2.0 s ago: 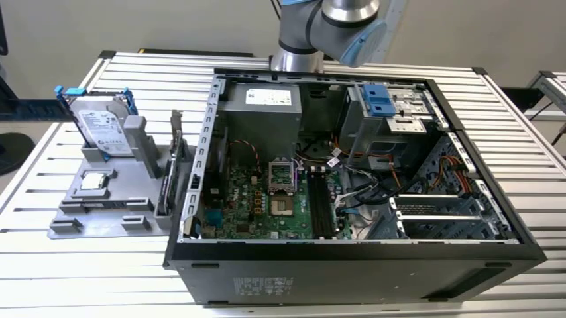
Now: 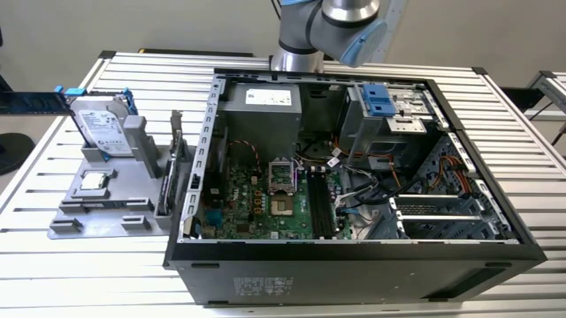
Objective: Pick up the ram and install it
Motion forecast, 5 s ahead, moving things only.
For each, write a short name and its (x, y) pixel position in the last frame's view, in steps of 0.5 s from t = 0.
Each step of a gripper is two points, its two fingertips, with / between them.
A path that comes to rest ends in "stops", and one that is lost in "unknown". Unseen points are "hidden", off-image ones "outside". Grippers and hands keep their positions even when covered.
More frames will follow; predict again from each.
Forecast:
blue RAM stick: (2, 103) (4, 103) (10, 104) (17, 104) (25, 104) (34, 104) (44, 104) (54, 104) (64, 105) (74, 105) (84, 106)
gripper: outside (6, 102)/(6, 102) (14, 102)/(14, 102) (23, 103)/(23, 103) (32, 103)/(32, 103) (41, 103)/(41, 103) (50, 103)/(50, 103) (60, 103)/(60, 103) (70, 104)/(70, 104) (81, 104)/(81, 104) (91, 104)/(91, 104)

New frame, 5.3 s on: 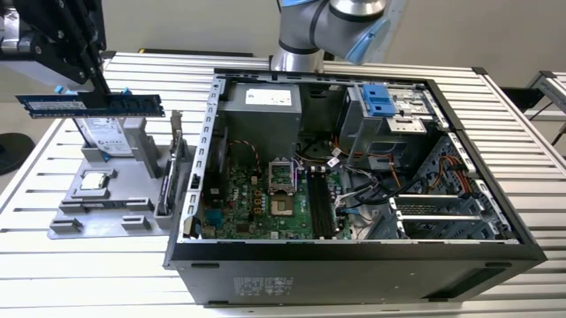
blue RAM stick: (90, 106) (100, 106) (110, 106) (119, 106) (128, 107) (138, 107) (148, 107) (157, 107) (167, 107) (177, 107) (187, 107)
gripper: (97, 104)/(97, 104) (108, 104)/(108, 104) (118, 105)/(118, 105) (127, 105)/(127, 105) (137, 105)/(137, 105) (146, 105)/(146, 105) (156, 106)/(156, 106) (166, 106)/(166, 106) (176, 106)/(176, 106) (185, 106)/(185, 106) (195, 106)/(195, 106)

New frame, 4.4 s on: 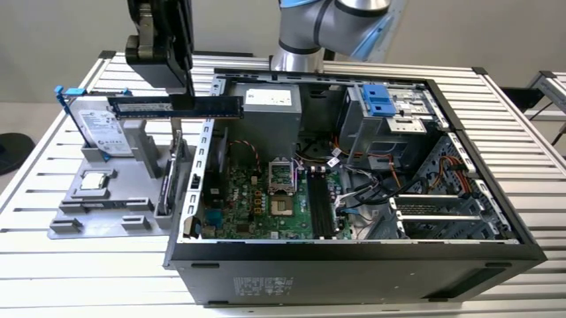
blue RAM stick: (175, 107) (185, 107) (195, 108) (205, 108) (214, 108) (223, 108) (231, 109) (240, 109) (249, 109) (259, 109) (270, 109)
gripper: (183, 106)/(183, 106) (193, 106)/(193, 106) (202, 107)/(202, 107) (212, 107)/(212, 107) (221, 107)/(221, 107) (230, 107)/(230, 107) (239, 107)/(239, 107) (247, 108)/(247, 108) (256, 108)/(256, 108) (267, 108)/(267, 108) (278, 108)/(278, 108)

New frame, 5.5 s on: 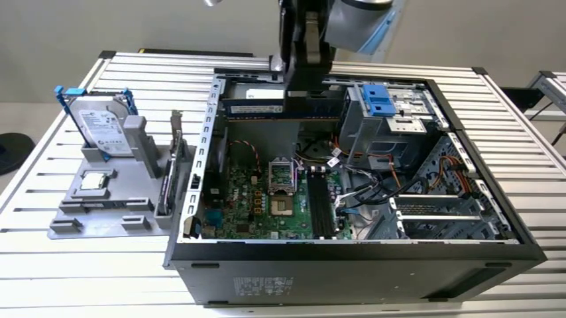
blue RAM stick: (283, 109) (296, 109) (309, 110) (320, 110) (331, 110) (339, 110) (348, 110) (356, 110) (363, 110) (367, 111) (371, 111)
gripper: (291, 109)/(291, 109) (304, 109)/(304, 109) (315, 109)/(315, 109) (326, 109)/(326, 109) (337, 110)/(337, 110) (345, 110)/(345, 110) (353, 110)/(353, 110) (361, 110)/(361, 110) (369, 110)/(369, 110) (376, 110)/(376, 110) (382, 111)/(382, 111)

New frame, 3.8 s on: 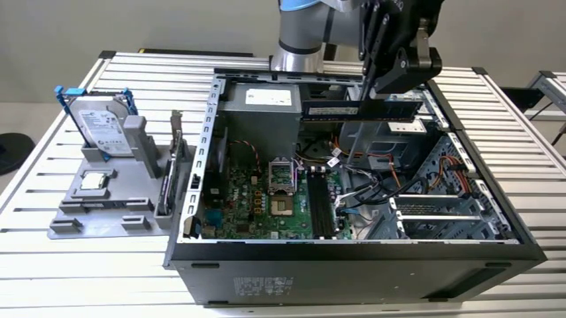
blue RAM stick: (361, 110) (365, 111) (370, 111) (374, 111) (378, 111) stops
gripper: (366, 110)/(366, 110) (374, 110)/(374, 110) (380, 111)/(380, 111) (384, 111)/(384, 111) stops

